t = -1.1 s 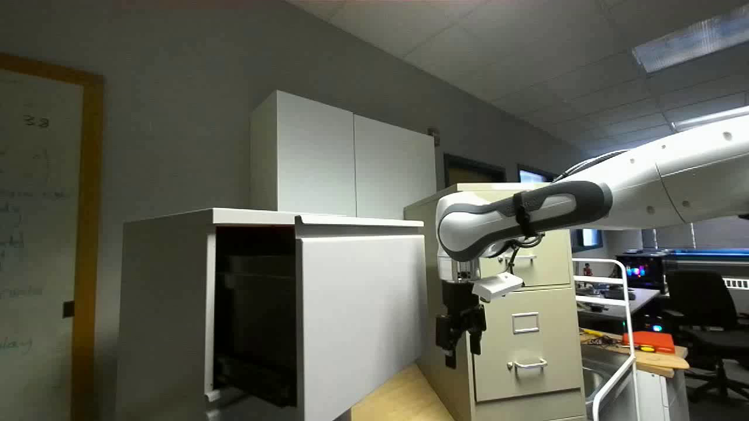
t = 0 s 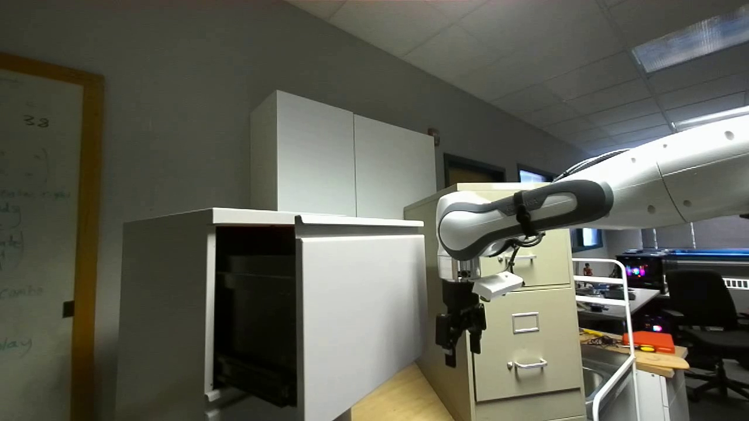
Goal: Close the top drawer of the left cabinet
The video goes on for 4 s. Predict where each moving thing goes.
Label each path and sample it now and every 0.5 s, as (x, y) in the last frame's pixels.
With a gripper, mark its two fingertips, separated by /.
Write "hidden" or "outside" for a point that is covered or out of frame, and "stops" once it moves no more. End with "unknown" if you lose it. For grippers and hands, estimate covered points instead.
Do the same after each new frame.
white cabinet drawer: (316, 309) (316, 309) (316, 309) (315, 309) (314, 309) (313, 309) (295, 307) (276, 304) (262, 303)
gripper: (475, 353)/(453, 367) (475, 355)/(453, 368) (469, 353)/(447, 366) (461, 341)/(441, 352) (444, 319)/(437, 323) (414, 295)/(414, 295) (391, 282)/(391, 282) (362, 277)/(362, 276) (323, 270)/(323, 270)

